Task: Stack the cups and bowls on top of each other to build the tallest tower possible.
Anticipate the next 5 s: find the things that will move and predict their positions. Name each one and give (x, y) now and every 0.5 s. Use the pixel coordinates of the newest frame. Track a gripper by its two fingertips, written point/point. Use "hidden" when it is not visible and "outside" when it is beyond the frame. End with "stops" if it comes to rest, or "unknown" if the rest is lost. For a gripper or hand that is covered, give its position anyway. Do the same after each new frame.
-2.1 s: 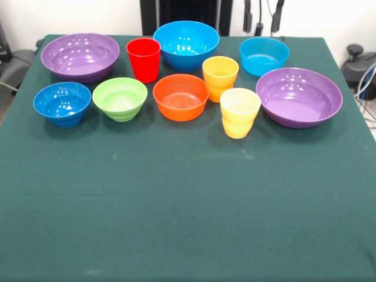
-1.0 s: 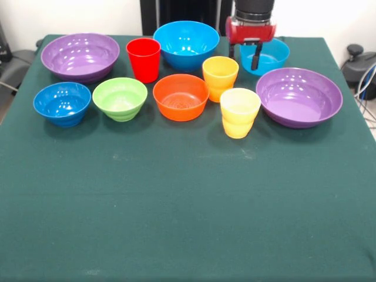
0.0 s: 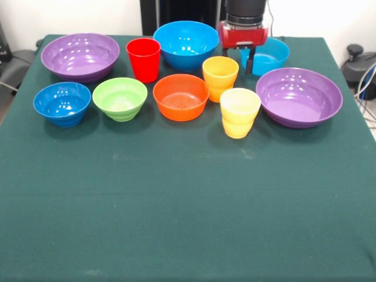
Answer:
orange-yellow cup: (220, 78) (224, 81) (228, 78) (226, 79) (227, 79) (227, 79) (227, 79) (227, 79) (232, 78) stops
gripper: (248, 73)/(231, 74) (257, 70)/(239, 71) (264, 60)/(245, 61) (260, 52)/(239, 53) (263, 49)/(242, 50) (262, 53)/(242, 54) (257, 57)/(237, 59) (247, 64)/(227, 65) (249, 73)/(230, 75) (264, 76)/(246, 78) (259, 76)/(241, 78)

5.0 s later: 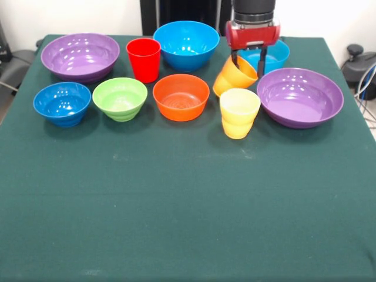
orange-yellow cup: (234, 77) (224, 77) (216, 75) stops
gripper: (260, 76)/(241, 78) (245, 77)/(226, 78) (232, 73)/(212, 74) (233, 69)/(212, 70) (252, 67)/(232, 69) (268, 69)/(248, 72) (254, 73)/(234, 75) (246, 62)/(226, 64) (258, 42)/(238, 44) (263, 45)/(243, 47) (256, 54)/(237, 56)

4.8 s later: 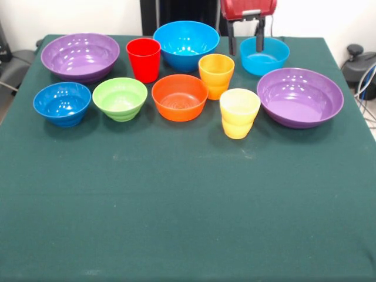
gripper: (260, 51)/(240, 53) (250, 57)/(231, 59) (245, 58)/(226, 61) (247, 59)/(229, 62) (253, 61)/(235, 64) (257, 65)/(239, 68) (257, 67)/(239, 70) (256, 66)/(238, 69) (245, 68)/(245, 68) (249, 70)/(249, 70) (248, 74)/(248, 74)

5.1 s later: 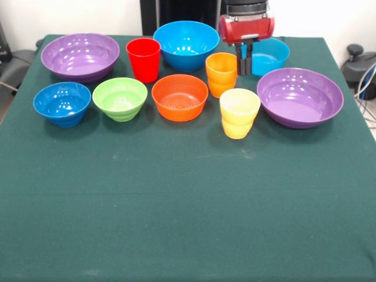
gripper: (247, 73)/(247, 73) (255, 71)/(236, 73) (257, 71)/(238, 73) (256, 71)/(237, 74) (253, 70)/(234, 72) (254, 57)/(235, 59) (251, 48)/(233, 50) (252, 51)/(233, 52) (251, 53)/(233, 54) (251, 53)/(233, 55) (246, 56)/(228, 58)

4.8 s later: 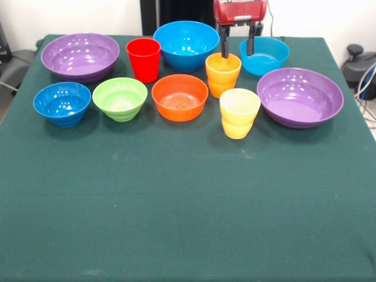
orange-yellow cup: (223, 73) (223, 73) (222, 72) (222, 70) (221, 70) (218, 70) (215, 67) (213, 52) (217, 42) stops
gripper: (250, 54)/(232, 56) (244, 57)/(227, 59) (245, 60)/(228, 62) (247, 61)/(231, 63) (241, 65)/(238, 65) (235, 66)/(235, 66) (234, 64)/(234, 64) (232, 48)/(232, 48) (239, 37)/(239, 37) (241, 32)/(241, 32) (241, 35)/(241, 35)

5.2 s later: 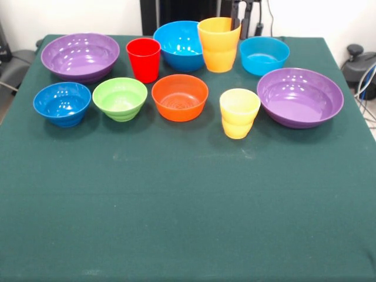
orange-yellow cup: (219, 43) (220, 45) (221, 48) (221, 54) (223, 71) (227, 102) (218, 125) (176, 143) (158, 151) (181, 152) (203, 154)
gripper: (242, 38)/(242, 38) (244, 40)/(244, 40) (245, 42)/(245, 42) (246, 46)/(246, 46) (252, 67)/(252, 67) (259, 100)/(259, 100) (248, 123)/(248, 123) (202, 142)/(202, 142) (177, 152)/(177, 152) (217, 152)/(217, 152) (244, 152)/(244, 152)

